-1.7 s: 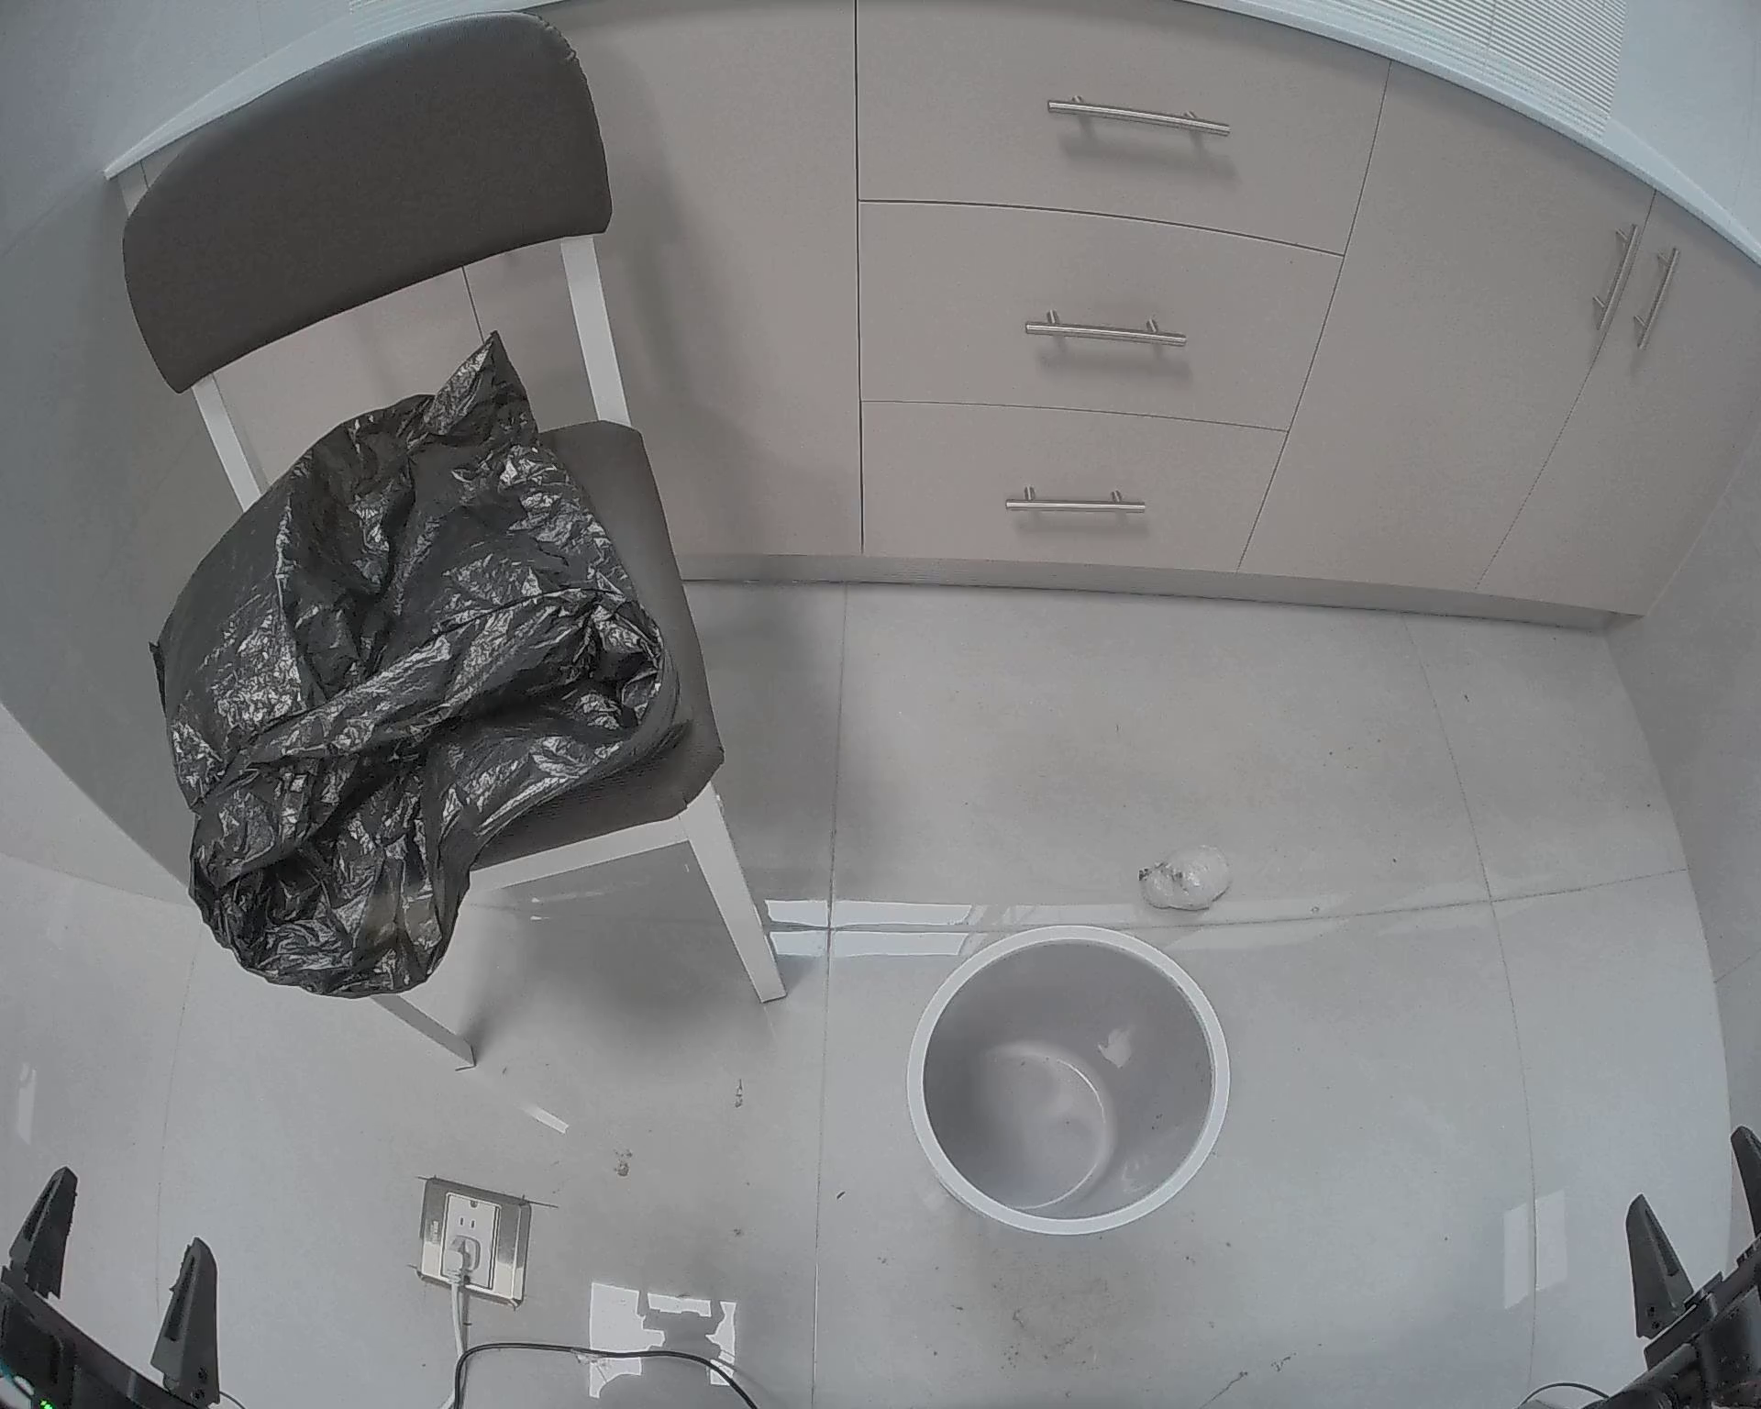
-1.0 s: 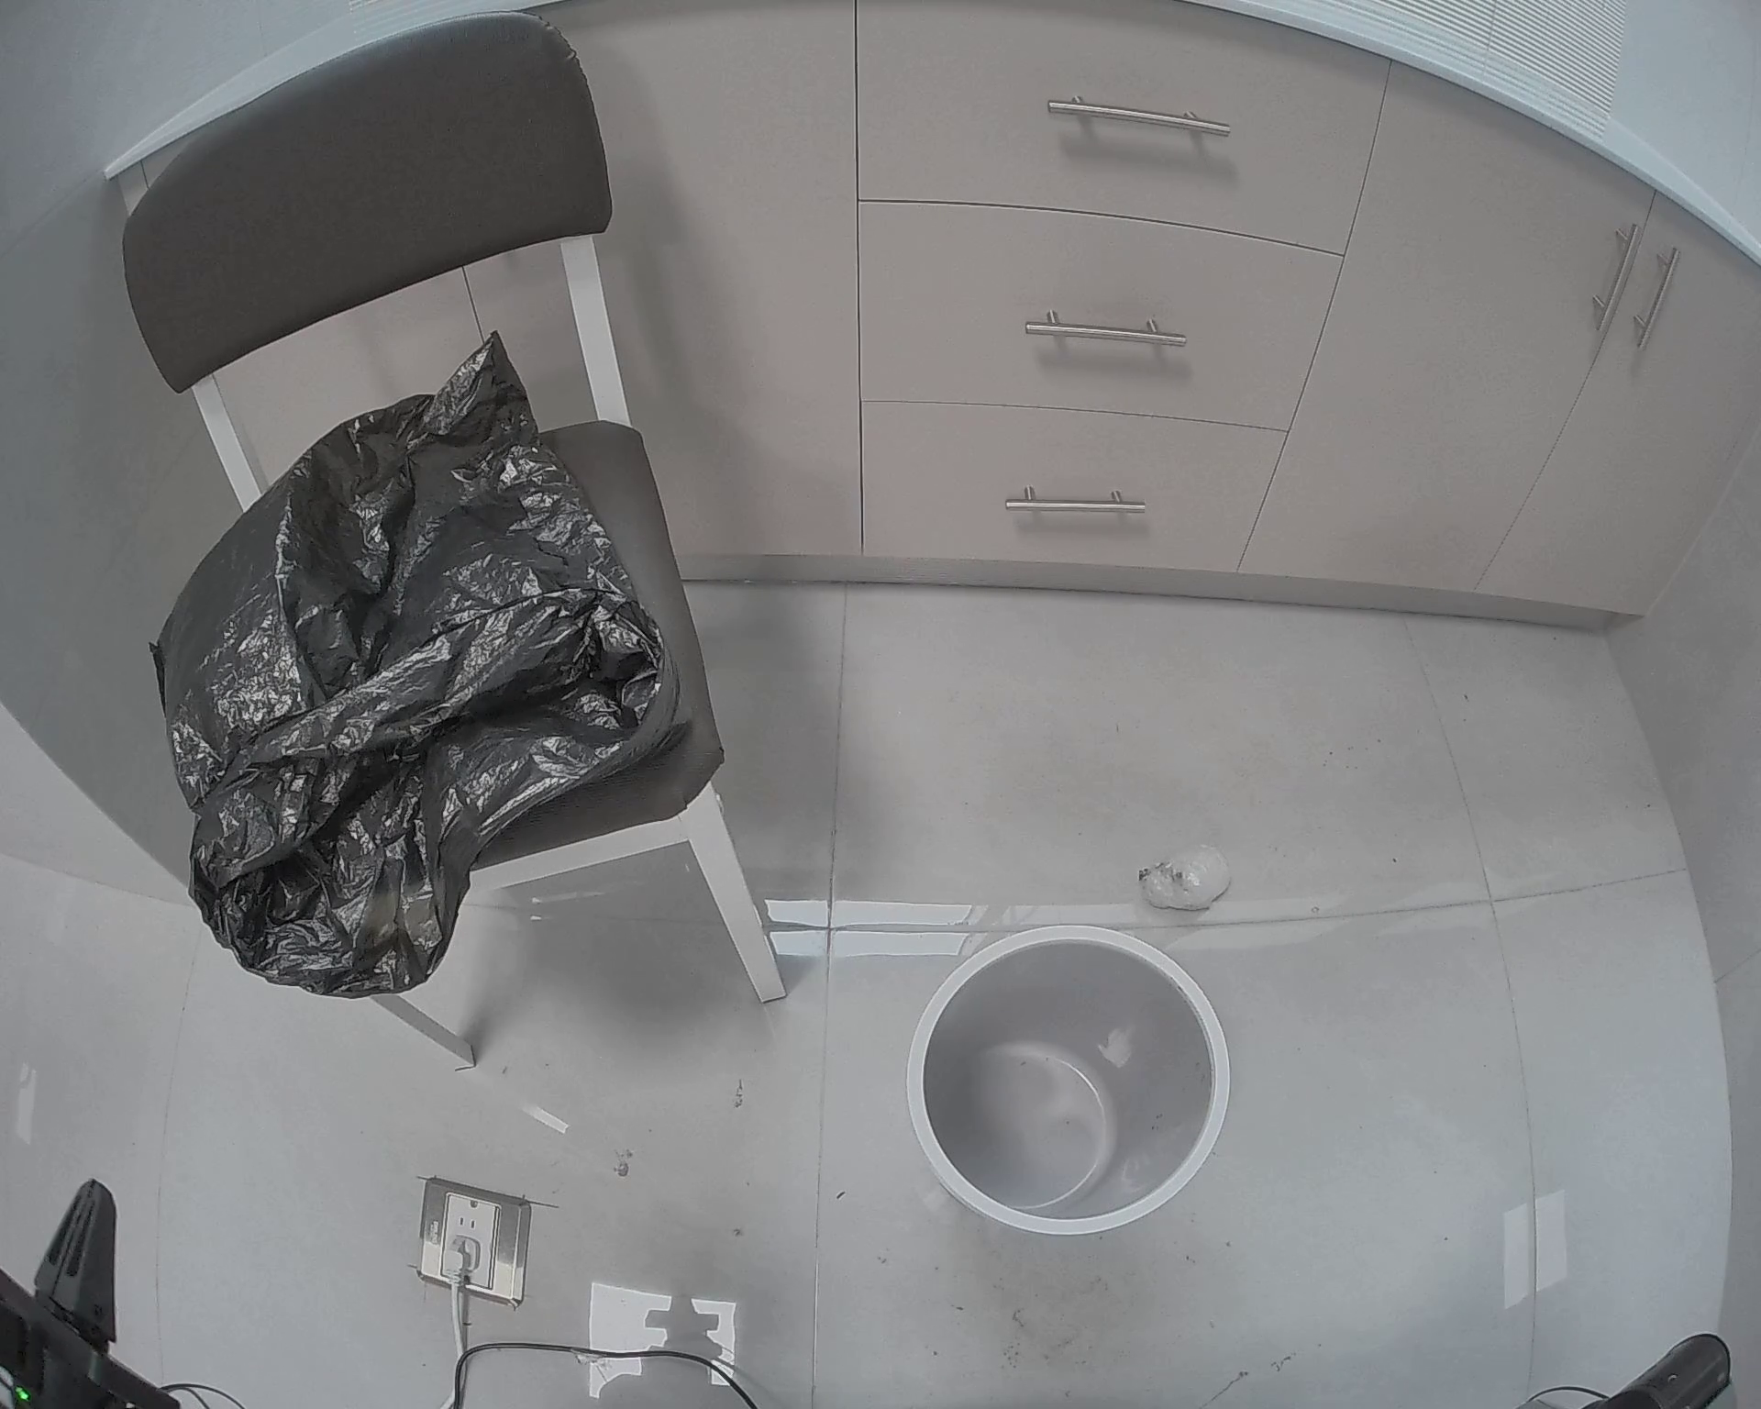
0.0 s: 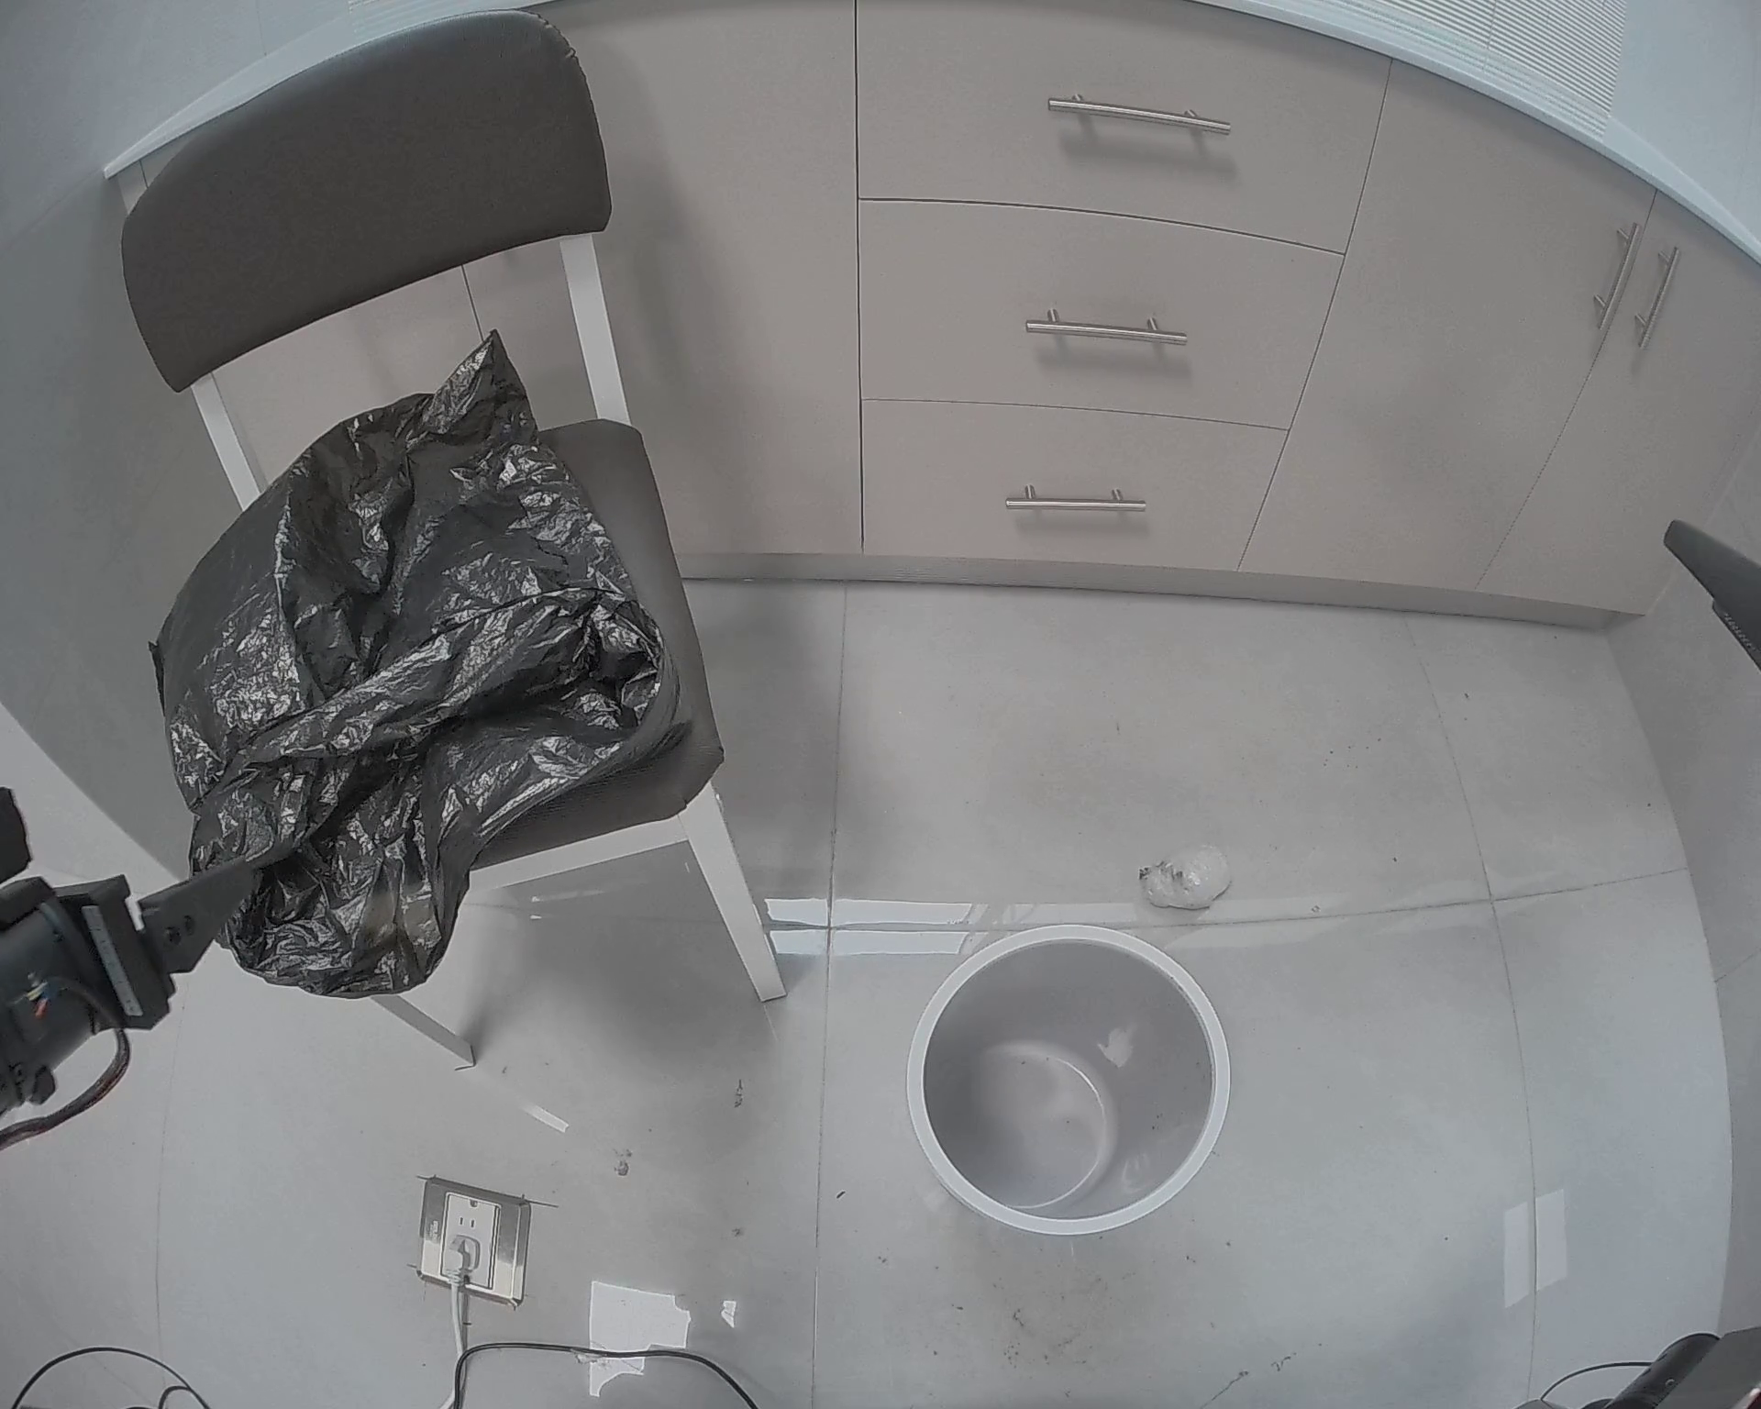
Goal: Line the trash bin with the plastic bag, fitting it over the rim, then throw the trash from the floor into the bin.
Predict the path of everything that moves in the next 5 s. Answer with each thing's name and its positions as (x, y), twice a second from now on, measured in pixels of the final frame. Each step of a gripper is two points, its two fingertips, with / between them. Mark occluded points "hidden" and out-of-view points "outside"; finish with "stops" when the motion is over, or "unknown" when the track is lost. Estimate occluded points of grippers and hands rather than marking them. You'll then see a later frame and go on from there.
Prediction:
black plastic bag: (405, 669) (405, 669) (402, 672) (399, 677) (399, 677) (399, 677) (402, 678) (425, 684) (491, 690) (599, 666) (776, 558)
robot's left gripper: (124, 891)/(240, 875) (201, 893)/(313, 892) (189, 878)/(295, 869) (167, 901)/(278, 898) (147, 904)/(248, 889) (154, 873)/(250, 855) (183, 873)/(276, 856) (249, 864)/(254, 863) (352, 801)/(357, 799) (586, 524)/(594, 520) (770, 362)/(780, 357)
robot's right gripper: (1676, 531)/(1722, 598) (1606, 574)/(1662, 632) (1589, 589)/(1648, 644) (1589, 589)/(1647, 644) (1592, 581)/(1650, 634) (1592, 583)/(1649, 636) (1591, 586)/(1648, 638) (1592, 585)/(1649, 637) (1581, 597)/(1639, 645) (1466, 724)/(1537, 721) (1312, 939)/(1408, 866)

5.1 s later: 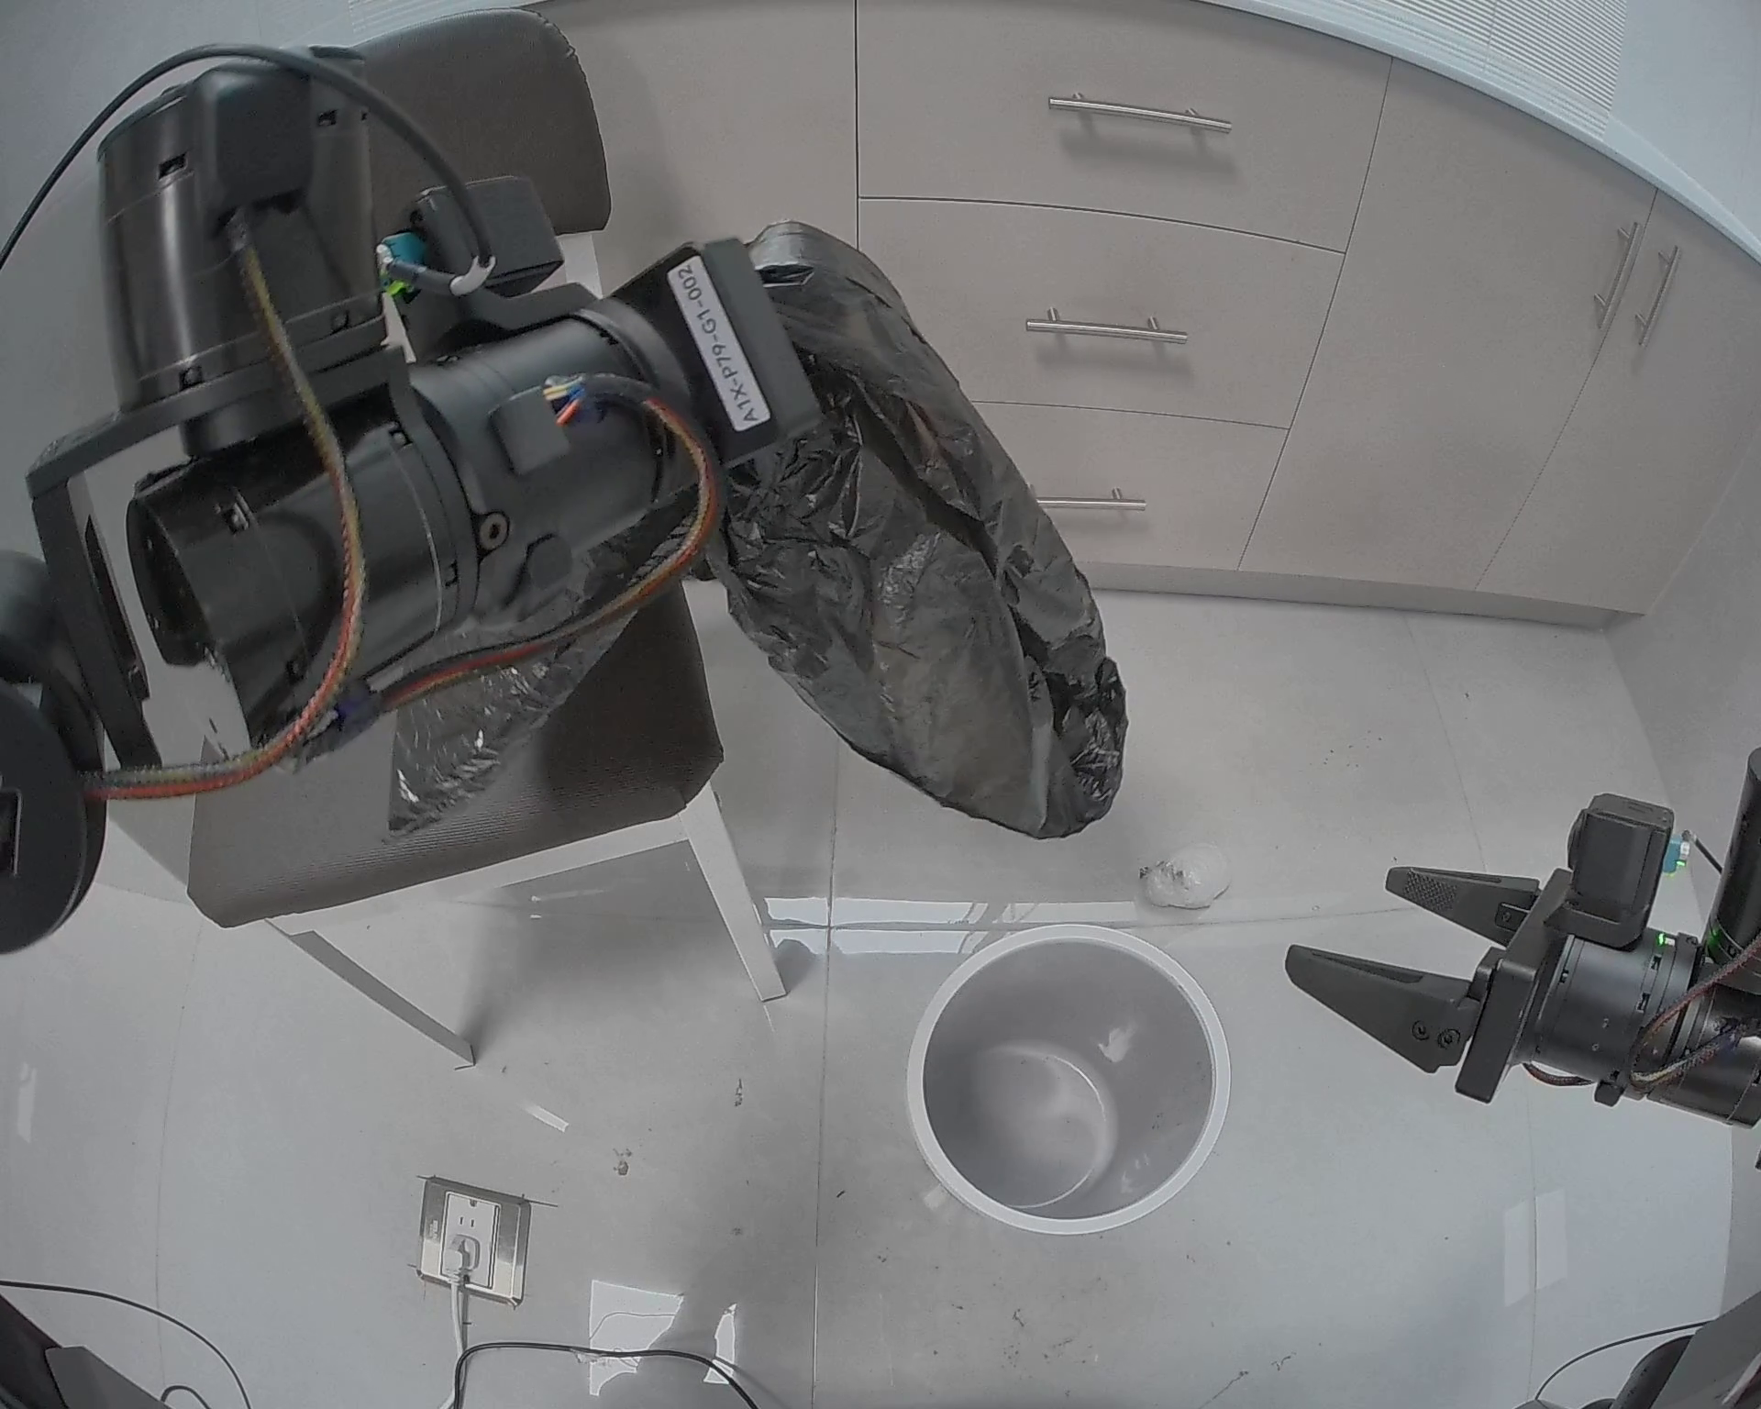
black plastic bag: (812, 537) (825, 537) (839, 537) (826, 572) (839, 605) (914, 758) (989, 911) (1156, 948) (1251, 954) (1209, 983) (1129, 1023)
robot's left gripper: (787, 354)/(798, 348) (834, 291)/(846, 284) (802, 289)/(814, 280) (830, 347)/(843, 339) (827, 359)/(839, 350) (812, 595)/(825, 589) (774, 766)/(783, 764) (909, 993)/(918, 995) (1042, 1025)/(1050, 1025) (1028, 1057)/(1036, 1058) (939, 1061)/(945, 1061)
robot's right gripper: (1302, 949)/(1399, 876) (1250, 897)/(1352, 849) (1127, 835)/(1249, 809) (1039, 850)/(1170, 821) (1042, 840)/(1130, 819) (1140, 842)/(1147, 840) (1267, 984)/(1272, 980) (1385, 888)/(1390, 883) (1424, 838)/(1429, 833) (1379, 884)/(1385, 879) (1244, 925)/(1249, 920)

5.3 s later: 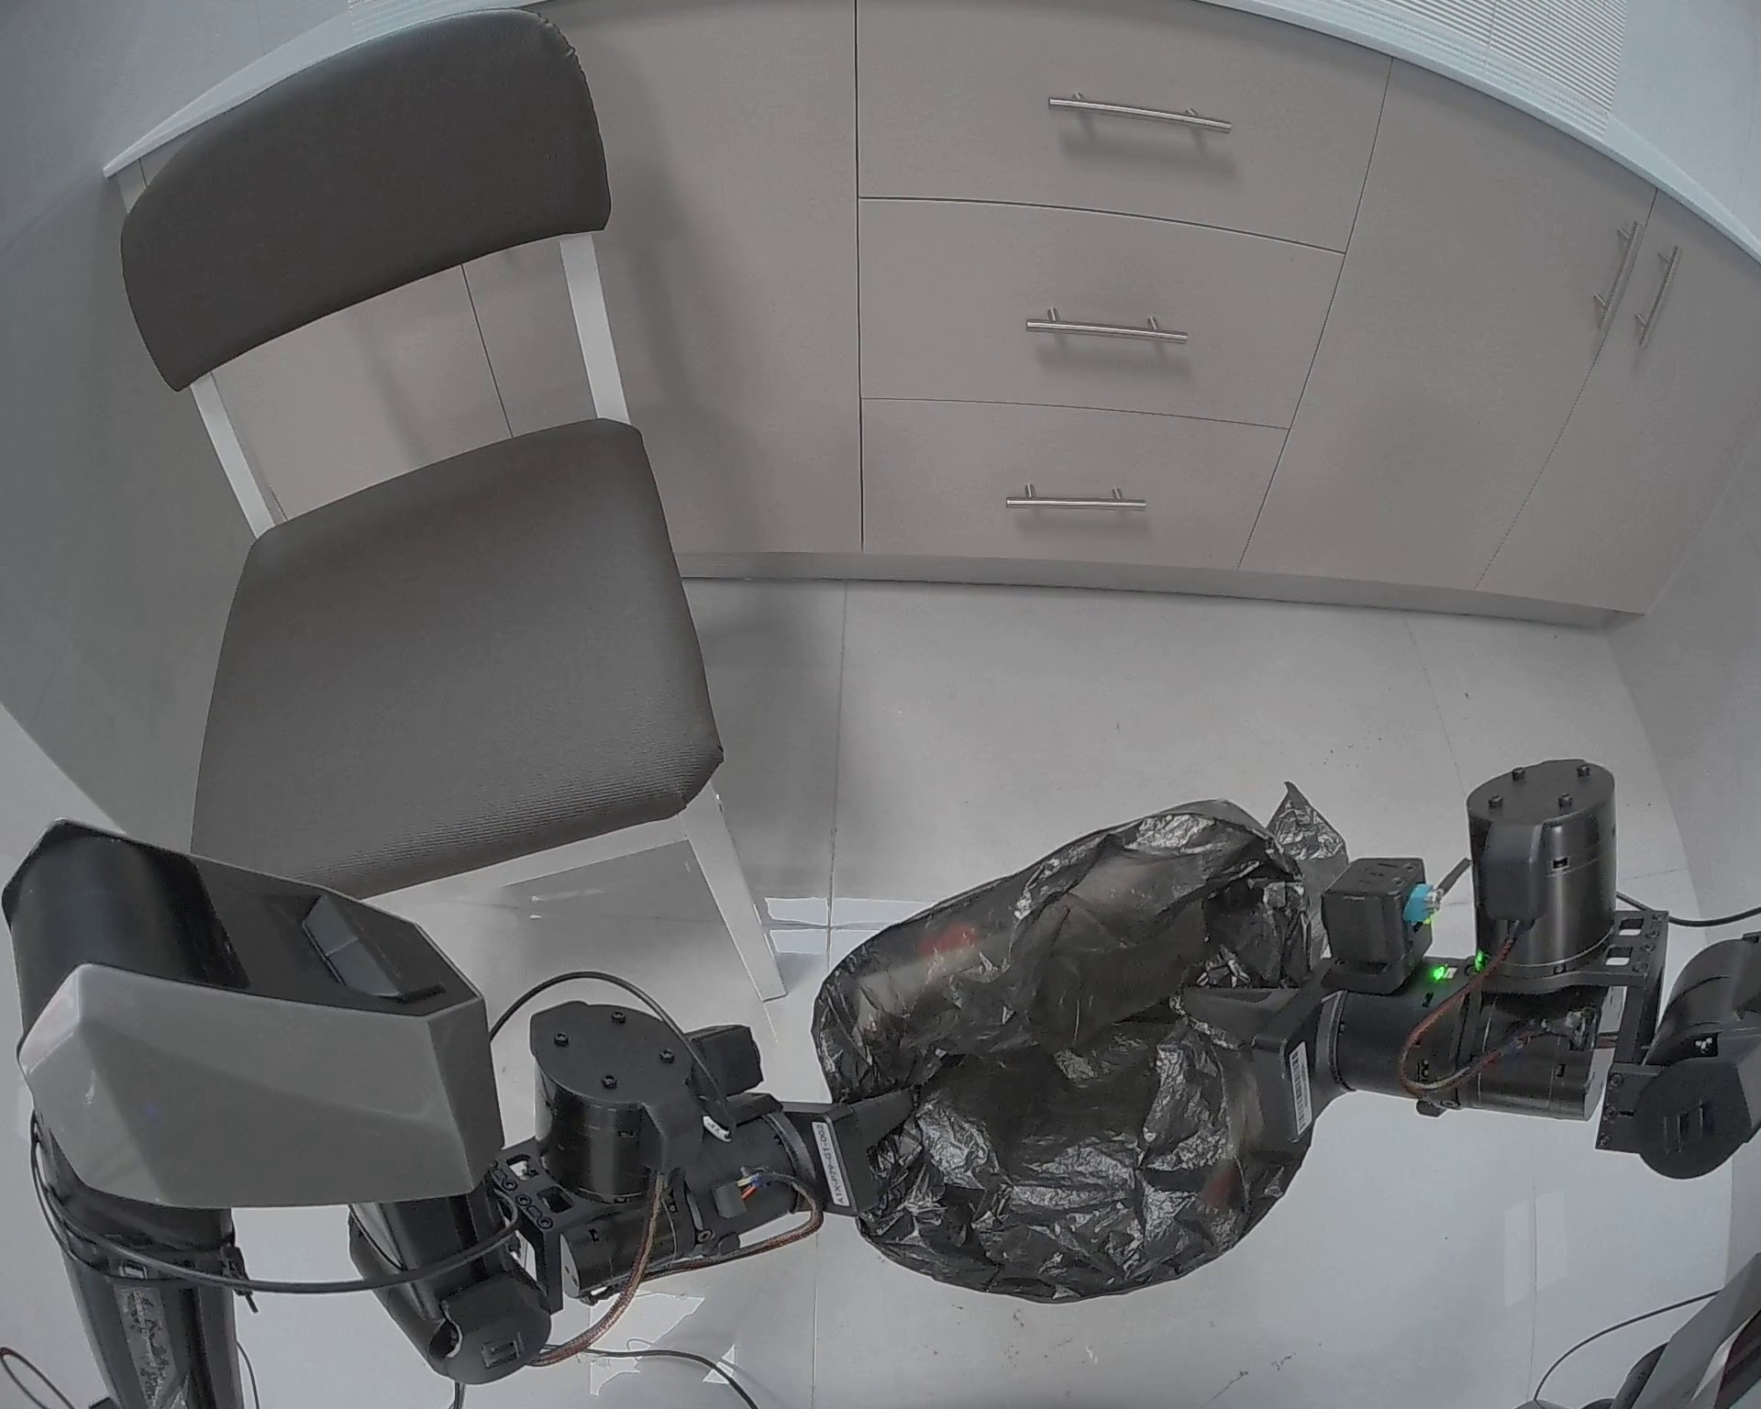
black plastic bag: (1073, 1051) (1035, 1079) (1004, 1095) (1018, 1095) (1042, 1095) stops
robot's left gripper: (899, 1101)/(905, 1101) (839, 1144)/(845, 1144) (804, 1149)/(810, 1149) (818, 1136)/(824, 1136) (859, 1125)/(865, 1126) (858, 1138)/(864, 1138) stops
robot's right gripper: (1197, 990)/(1203, 985) (1138, 1013)/(1143, 1008) (1099, 1048)/(1105, 1044) (1099, 1085)/(1104, 1081) (1138, 1093)/(1143, 1089) (1142, 1104)/(1151, 1097) (1094, 1171)/(1197, 1084) (1176, 1171)/(1284, 1071) (1303, 1024)/(1405, 955) (1311, 923)/(1316, 921) (1319, 924)/(1323, 922)

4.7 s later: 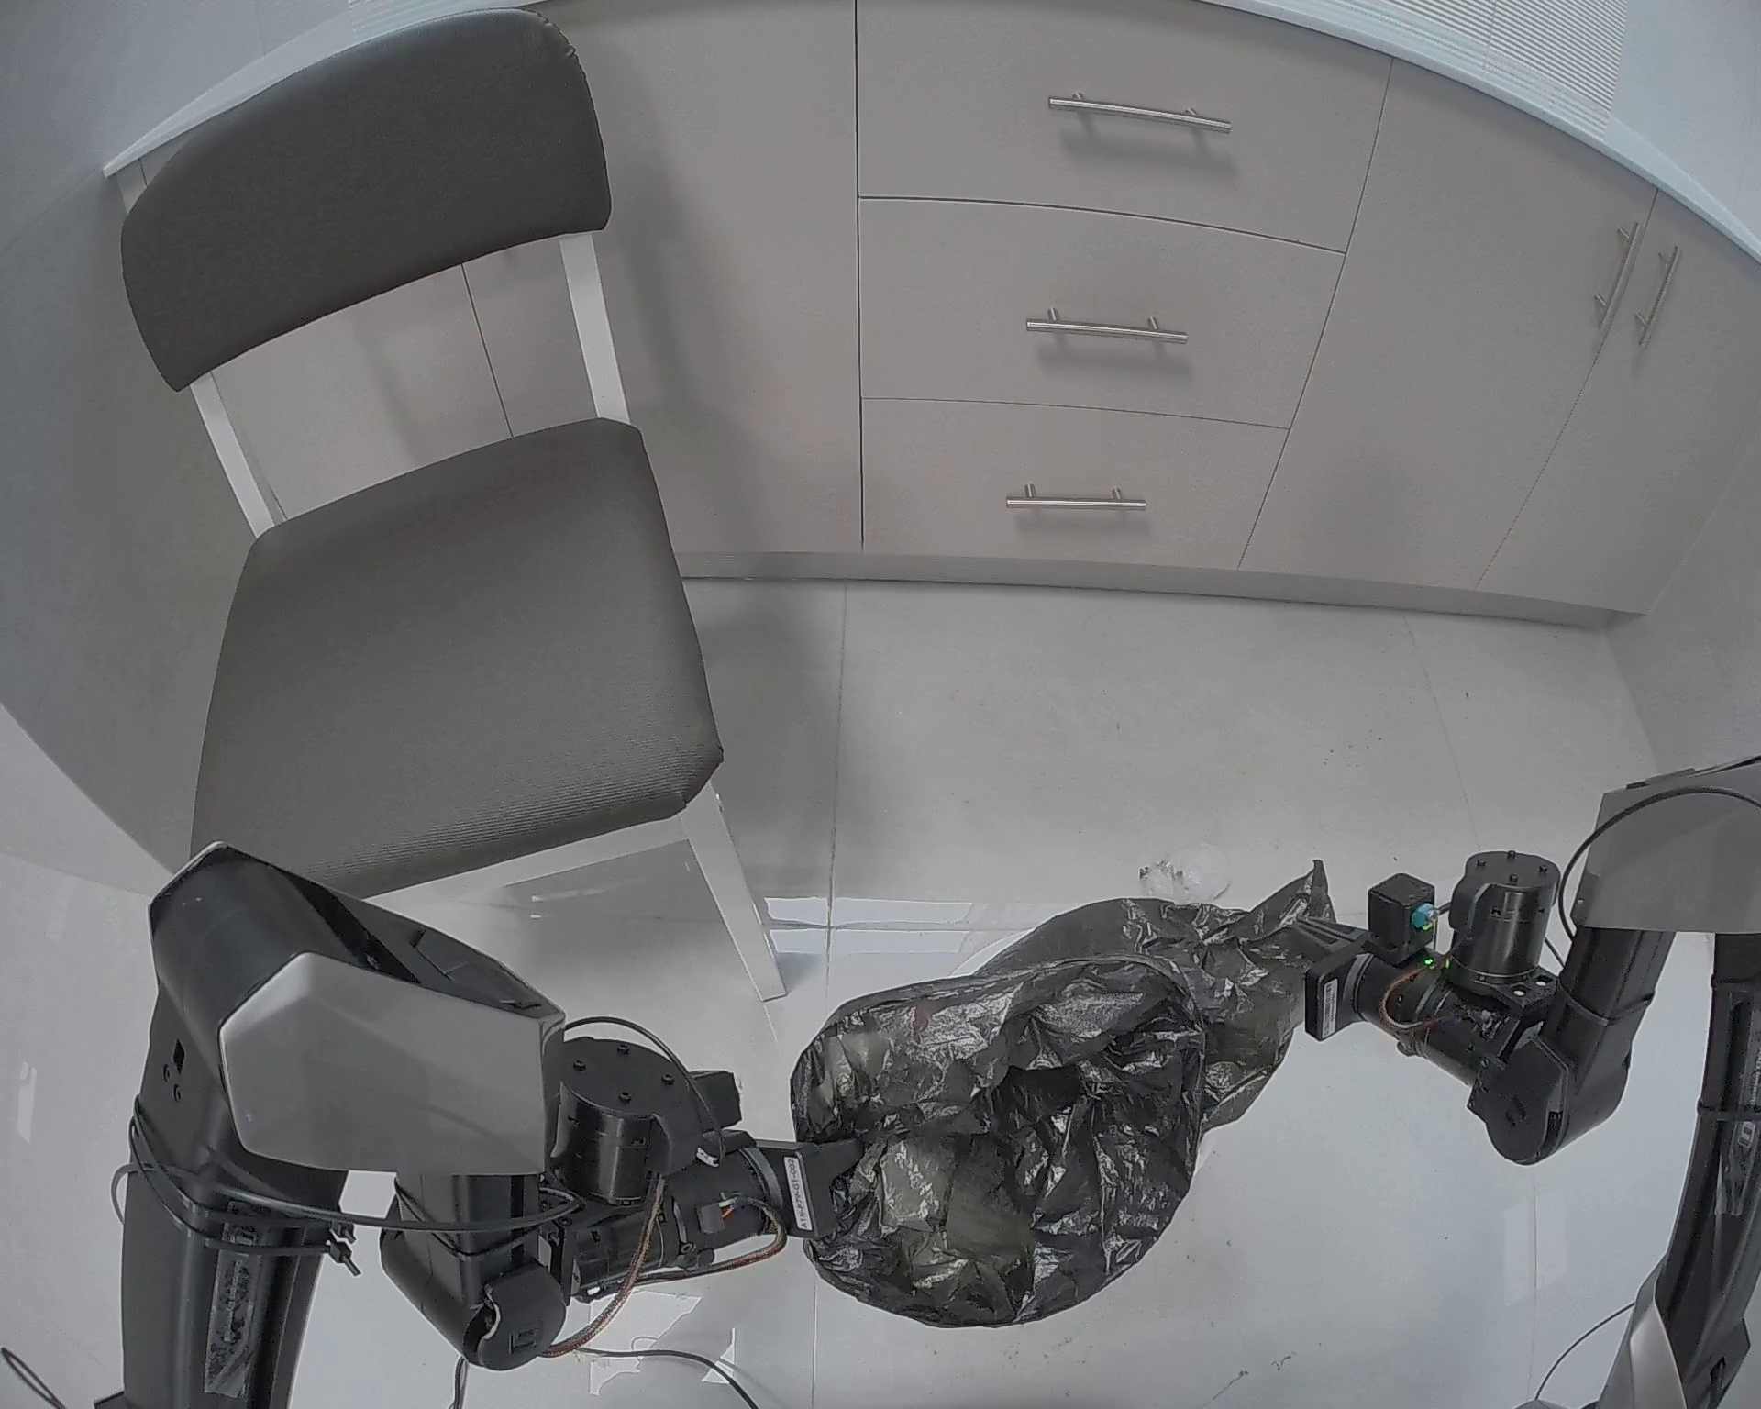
black plastic bag: (1046, 1101) (1046, 1101) (1036, 1105) (1024, 1106) (1007, 1106) (995, 1108) stops
robot's right gripper: (1301, 925)/(1306, 923) (1336, 938)/(1340, 936) (1295, 967)/(1299, 965) (1222, 1002)/(1227, 999) (1166, 1006)/(1170, 1002) (1136, 1024)/(1141, 1021) (1124, 1037)/(1128, 1034) (1123, 1015)/(1127, 1014) (1111, 1006)/(1116, 1004) (1142, 959)/(1147, 957) (1167, 986)/(1172, 984)

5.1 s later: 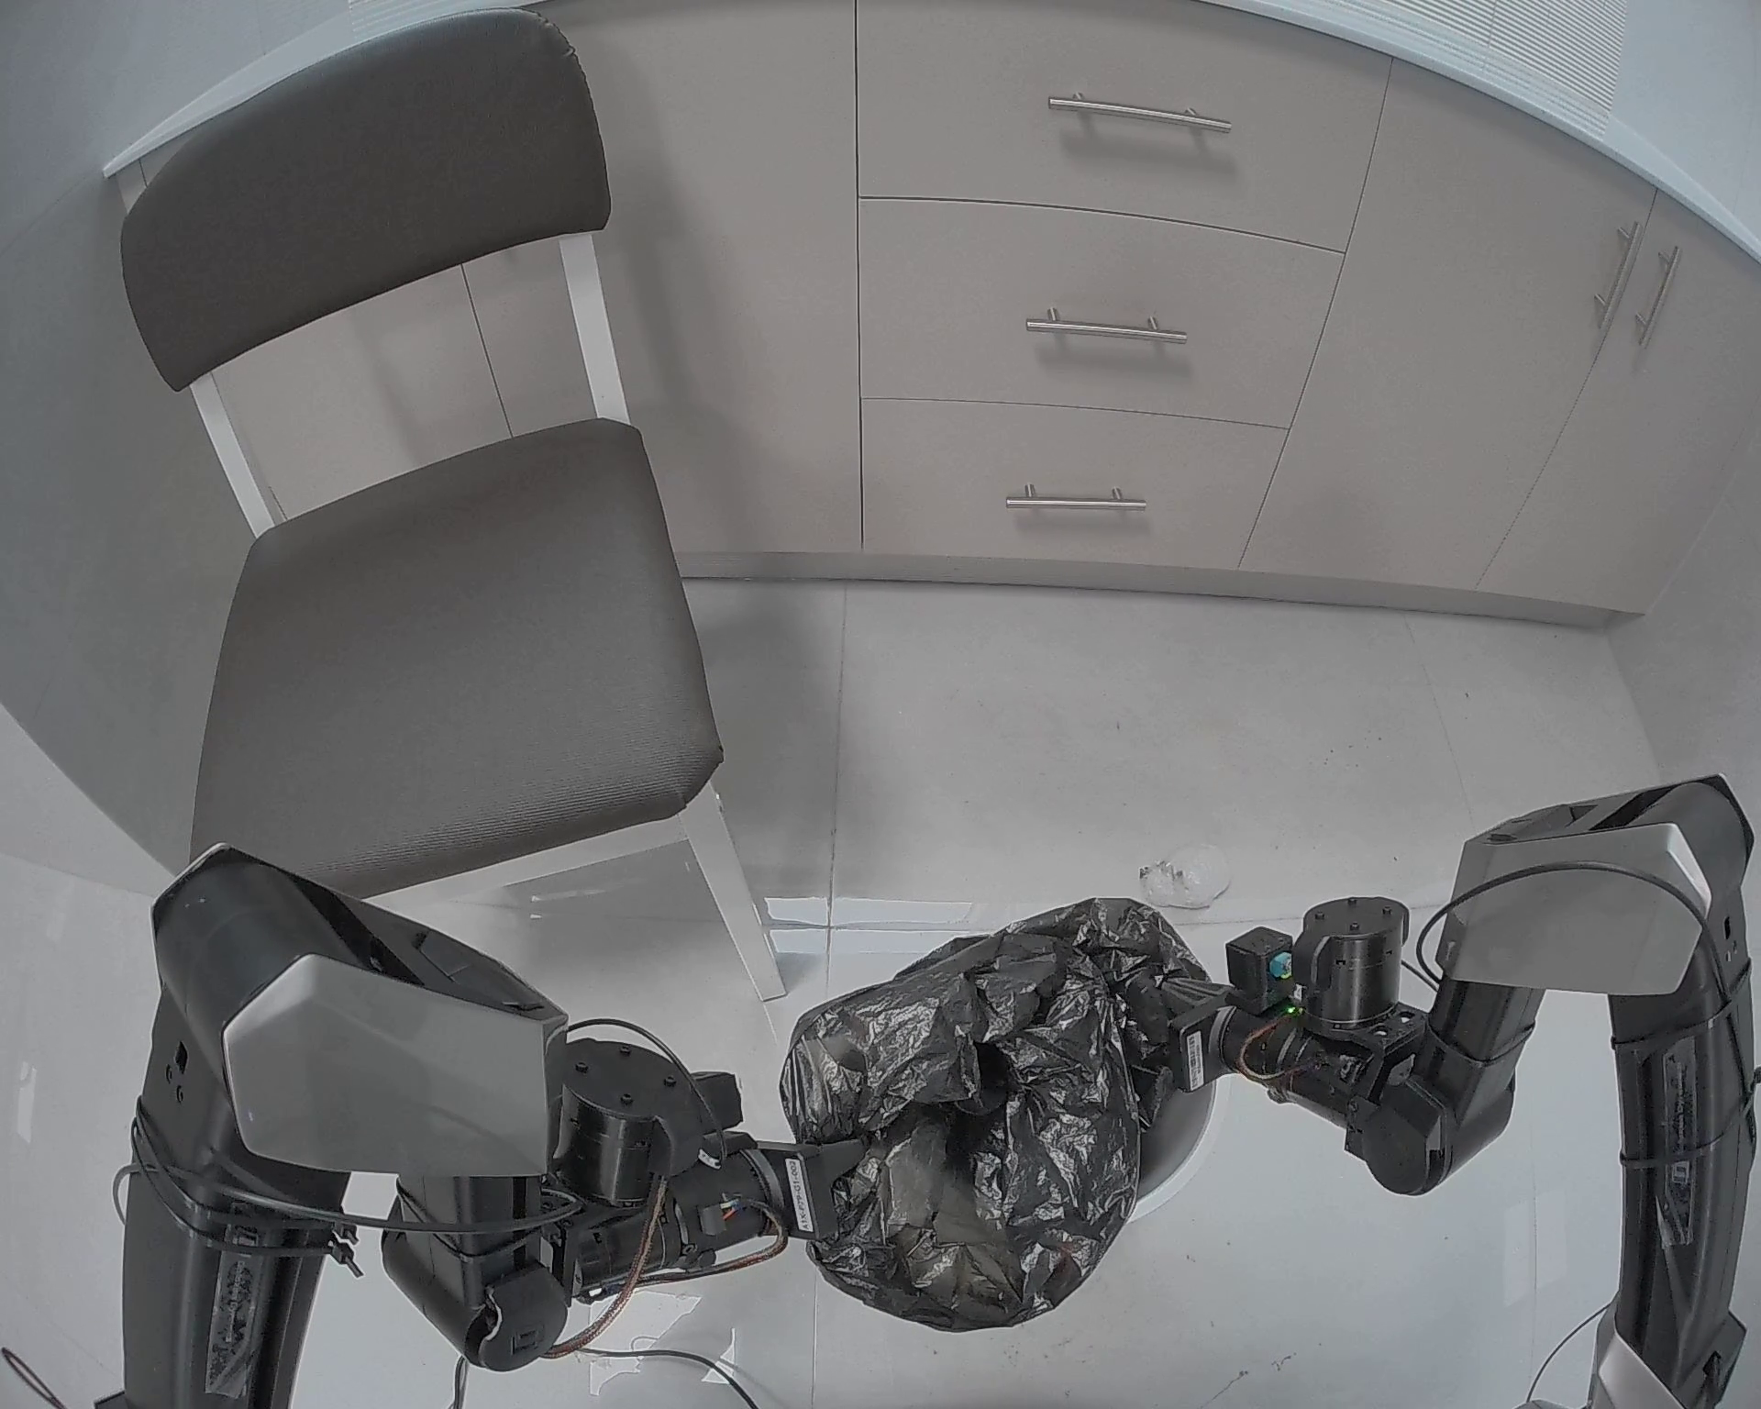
robot's right gripper: (1172, 985)/(1176, 983) (1139, 993)/(1144, 991) (1125, 978)/(1129, 976) (1146, 971)/(1151, 969) (1160, 994)/(1174, 987) (1087, 1043)/(1196, 986) (1060, 1098)/(1167, 1037) (1053, 1114)/(1158, 1053) (1069, 1102)/(1134, 1065) (1100, 1079)/(1104, 1077) (1158, 1007)/(1162, 1005)

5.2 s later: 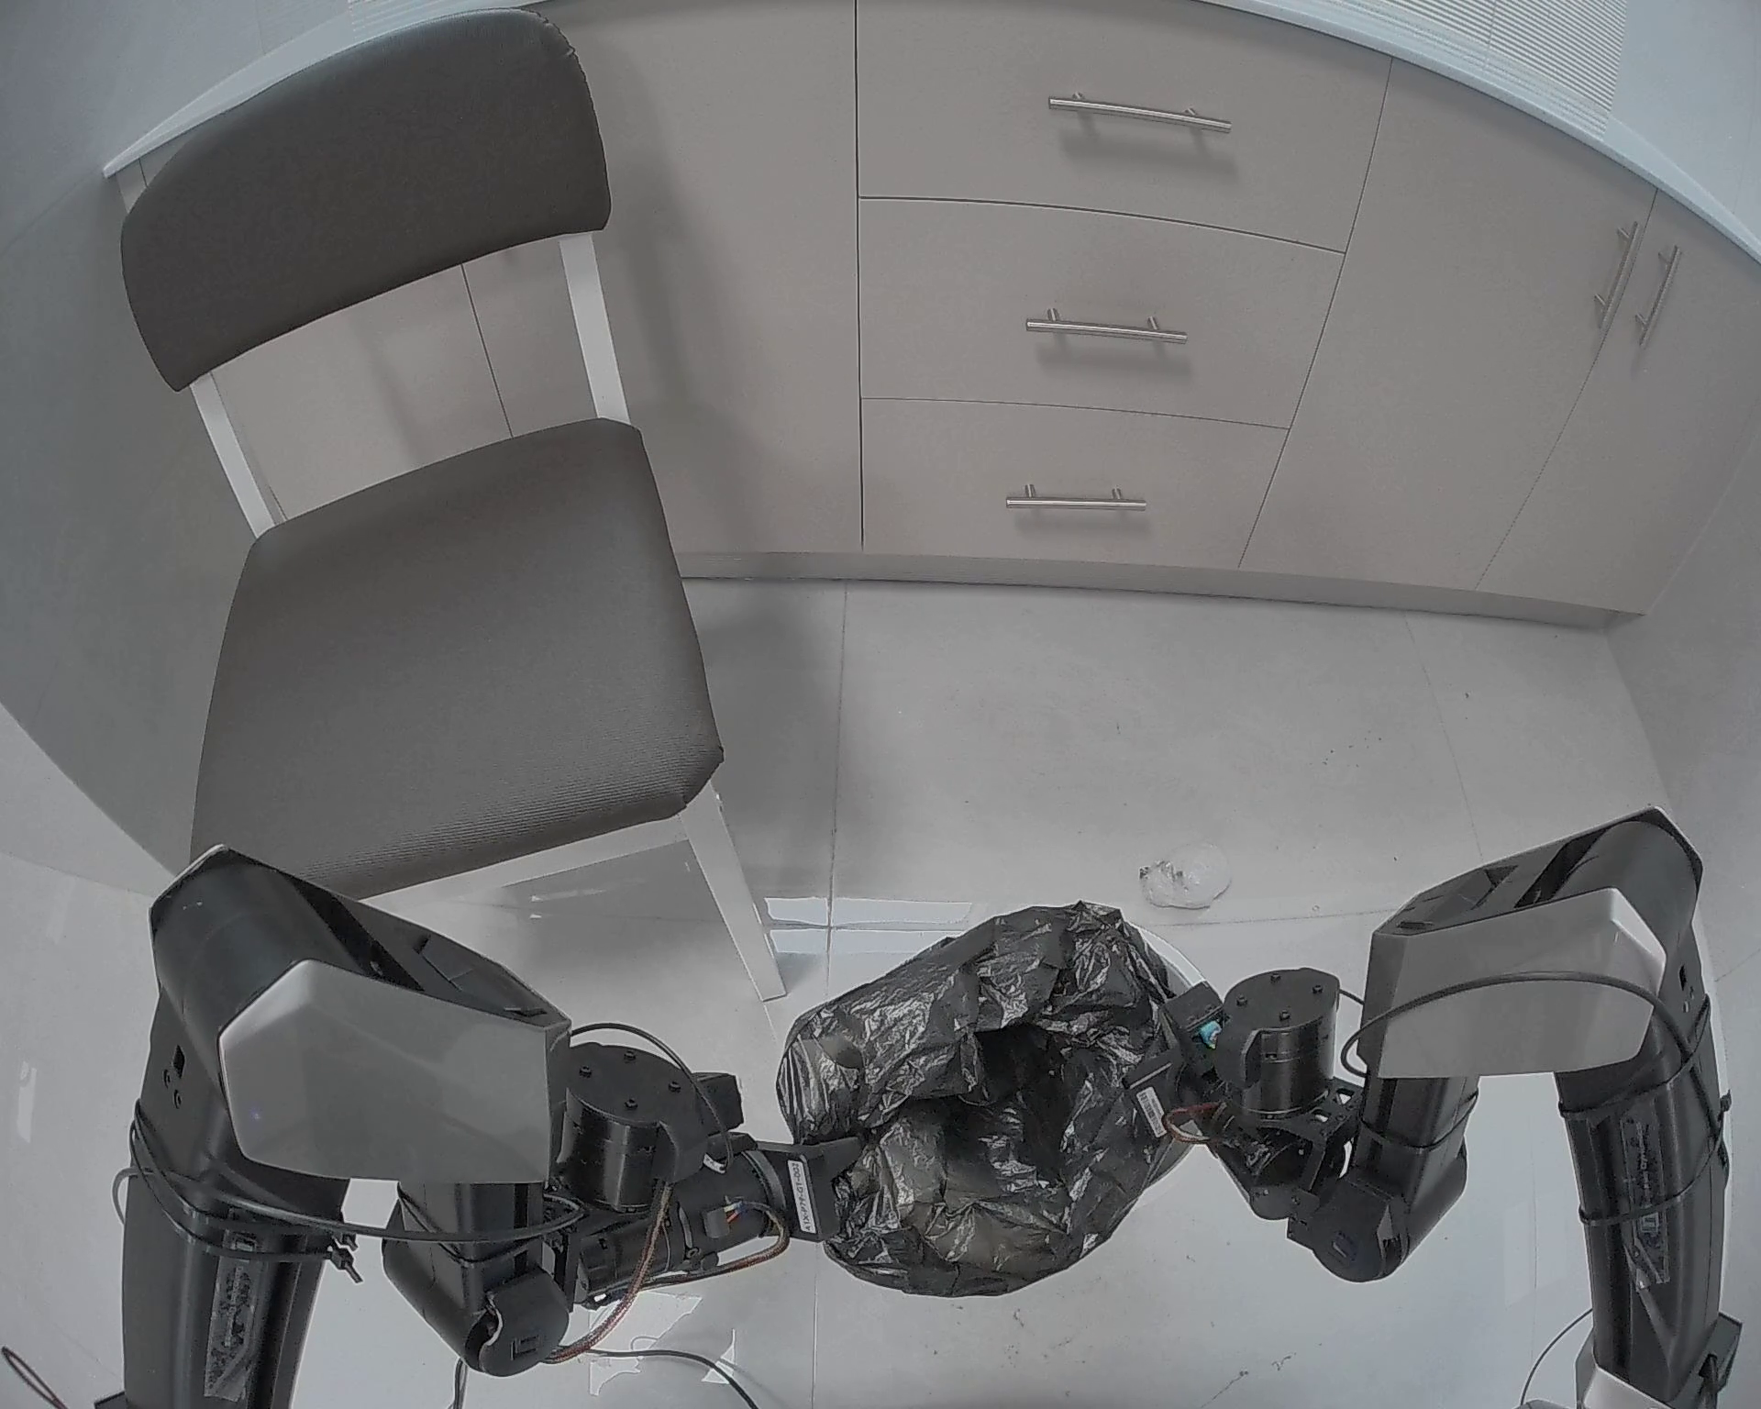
black plastic bag: (985, 1098) (1001, 1098) (1041, 1096) (1073, 1086) (1083, 1089) (1089, 1101) (1087, 1104) (1071, 1097) (1066, 1096) (1053, 1094) (1037, 1093)
robot's left gripper: (848, 1147)/(854, 1147) (878, 1132)/(884, 1132) (921, 1129)/(927, 1130) (942, 1107)/(949, 1108) (949, 1110)/(956, 1110) (942, 1105)/(949, 1106) (940, 1101)/(947, 1101) (938, 1103)/(945, 1104) (935, 1089)/(942, 1089) (923, 1080)/(930, 1081) (913, 1076)/(919, 1076)
robot's right gripper: (1172, 1006)/(1177, 1003) (1186, 1019)/(1191, 1017) (1242, 1019)/(1246, 1016) (1273, 1006)/(1278, 1003) (1271, 1013)/(1276, 1011) (1290, 1064)/(1294, 1061) (1281, 1069)/(1286, 1067) (1224, 1095)/(1338, 1033) (1214, 1042)/(1337, 980) (1108, 957)/(1231, 901) (1079, 976)/(1199, 914)

